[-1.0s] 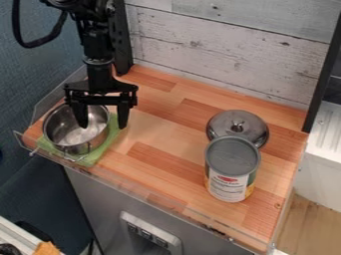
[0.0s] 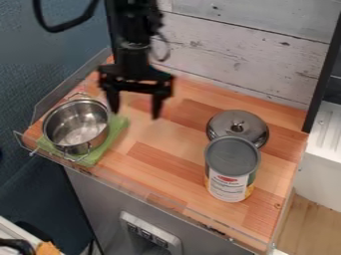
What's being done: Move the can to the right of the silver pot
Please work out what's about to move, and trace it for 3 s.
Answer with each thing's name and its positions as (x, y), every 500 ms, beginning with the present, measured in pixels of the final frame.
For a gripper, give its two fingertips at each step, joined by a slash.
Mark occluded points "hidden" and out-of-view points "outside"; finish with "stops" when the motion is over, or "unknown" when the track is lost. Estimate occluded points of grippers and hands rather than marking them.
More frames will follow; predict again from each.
can with grey lid: (232, 169) (232, 169) (232, 169) (232, 169) (197, 161) (155, 152) (129, 146)
black robot gripper: (115, 113)/(155, 118) (204, 115)/(246, 132) (260, 142)/(307, 164) (272, 173)/(319, 194) (234, 173)/(278, 192) (184, 166)/(224, 181) (155, 161)/(192, 175)

